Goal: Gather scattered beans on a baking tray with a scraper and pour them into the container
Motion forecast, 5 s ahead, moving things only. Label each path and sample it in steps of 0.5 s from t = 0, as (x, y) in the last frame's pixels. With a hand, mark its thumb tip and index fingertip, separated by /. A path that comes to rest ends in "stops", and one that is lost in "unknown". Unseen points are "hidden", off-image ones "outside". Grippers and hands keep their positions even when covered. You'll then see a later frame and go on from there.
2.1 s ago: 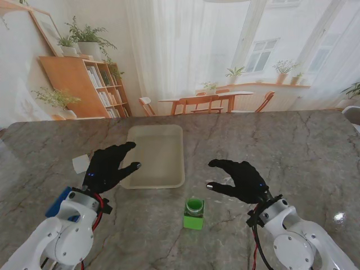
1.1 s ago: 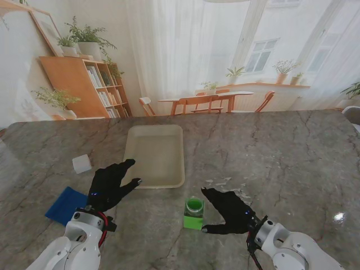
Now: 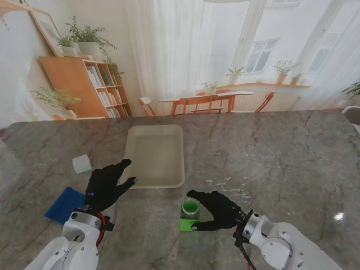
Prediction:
clear jar with green base: (190, 216) (192, 210) (203, 200) (215, 185) (203, 168) (197, 170) (195, 172) stops
white square lid: (82, 164) (82, 164) (82, 164) (82, 164) (82, 164) (82, 164) (82, 164) (86, 163) (85, 165) (84, 165) (84, 153)
left hand: (136, 179)/(130, 161) (135, 179)/(130, 162) (135, 180)/(129, 162) (131, 179)/(125, 163) (108, 176)/(102, 158) (87, 176)/(83, 151) (86, 172)/(82, 149) (89, 173)/(88, 152) (85, 176)/(87, 153) (85, 176)/(86, 151) (86, 166)/(87, 139)
right hand: (192, 228)/(188, 194) (193, 221)/(193, 191) (201, 210)/(210, 183) (211, 195)/(223, 168) (199, 180)/(213, 151) (193, 182)/(206, 153) (190, 184)/(203, 155) stops

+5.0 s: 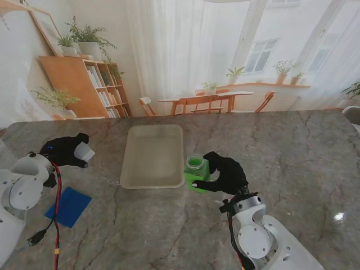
white square lid: (84, 152) (124, 145) (146, 150) (165, 158) (179, 165) (180, 168) (181, 168) (181, 168) (183, 169) (181, 167) (180, 164)
left hand: (86, 166)/(87, 138) (128, 161)/(130, 131) (148, 167)/(153, 136) (164, 176)/(174, 145) (176, 183)/(190, 153) (176, 186)/(192, 157) (176, 185)/(193, 157) (176, 185)/(193, 158) (180, 185)/(197, 159) (179, 182)/(194, 155) (179, 177)/(190, 149)
right hand: (192, 184)/(205, 156) (190, 188)/(200, 159) (188, 190)/(198, 161) (187, 191)/(195, 162) (186, 192)/(194, 162) (188, 190)/(196, 161) (185, 192)/(194, 162) (184, 192)/(195, 161) (185, 192)/(195, 162) (185, 191)/(195, 161) (185, 188)/(196, 160)

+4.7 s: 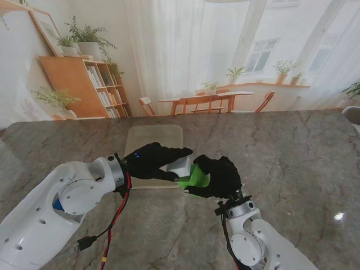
clear jar with green base: (193, 178) (195, 175) (197, 173) (198, 172) (198, 171) (196, 171) (194, 172) (193, 174) (193, 175) (194, 173) (195, 171)
white square lid: (179, 166) (180, 162) (181, 158) (185, 159) (186, 159) (184, 158) (182, 161) (180, 164) (177, 164) (179, 160) (181, 159)
left hand: (178, 180)/(192, 151) (181, 175)/(188, 147) (183, 171)/(184, 142) (185, 173)/(189, 144) (181, 173)/(188, 140) (172, 173)/(184, 138) (168, 175)/(187, 148) (178, 177)/(190, 151) (186, 177)/(186, 147) (184, 166)/(185, 133) (173, 154)/(173, 122)
right hand: (184, 190)/(195, 161) (186, 187)/(197, 159) (187, 183)/(199, 156) (188, 183)/(201, 156) (188, 182)/(201, 155) (186, 181)/(200, 154) (184, 182)/(197, 154) (182, 185)/(195, 157) (181, 187)/(193, 159) (183, 184)/(196, 156) (184, 181)/(197, 154)

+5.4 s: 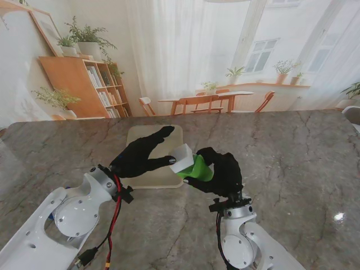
white square lid: (181, 158) (183, 160) (181, 161) (180, 161) (181, 161) (183, 162) (183, 163) (183, 162) (183, 162) (184, 165) (185, 167)
left hand: (175, 160)/(173, 128) (184, 164)/(182, 140) (186, 160)/(178, 143) (184, 154)/(175, 137) (181, 152)/(171, 133) (191, 165)/(187, 144) (185, 173)/(196, 151) (180, 176)/(194, 147) (182, 178)/(193, 140) (184, 179)/(196, 148) (186, 180)/(198, 156)

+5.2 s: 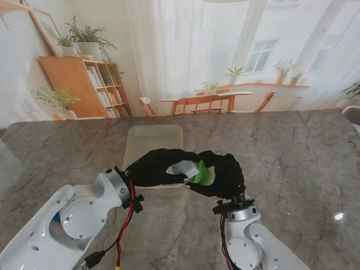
left hand: (187, 180)/(199, 159) (179, 175)/(200, 159) (180, 163)/(185, 136) (187, 164)/(182, 141) (190, 167)/(181, 147) (190, 171)/(182, 149) (190, 179)/(191, 155) (187, 182)/(197, 164) (186, 182)/(197, 170) (184, 182)/(191, 173) (184, 182)/(189, 173)

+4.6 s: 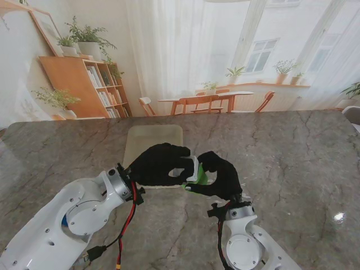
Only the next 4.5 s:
clear jar with green base: (195, 177) (194, 178) (194, 178) (194, 176) (208, 173) (225, 174) (227, 174) (223, 172) (227, 177) (228, 177)
white square lid: (186, 169) (186, 169) (187, 167) (188, 164) (202, 160) (219, 159) (222, 159) (218, 157) (229, 163) (230, 165)
left hand: (184, 182)/(189, 173) (184, 181)/(191, 171) (182, 175)/(196, 156) (172, 167)/(180, 134) (152, 162)/(151, 130) (138, 169)/(134, 145) (135, 174)/(130, 151) (135, 173)/(130, 151) (133, 173)/(127, 150) (133, 173)/(127, 150)
right hand: (186, 187)/(199, 157) (186, 188)/(199, 158) (187, 186)/(200, 156) (188, 184)/(202, 155) (201, 179)/(215, 152) (217, 177)/(232, 154) (221, 175)/(234, 155) (218, 172)/(229, 154) (226, 179)/(238, 160) (229, 181)/(239, 163)

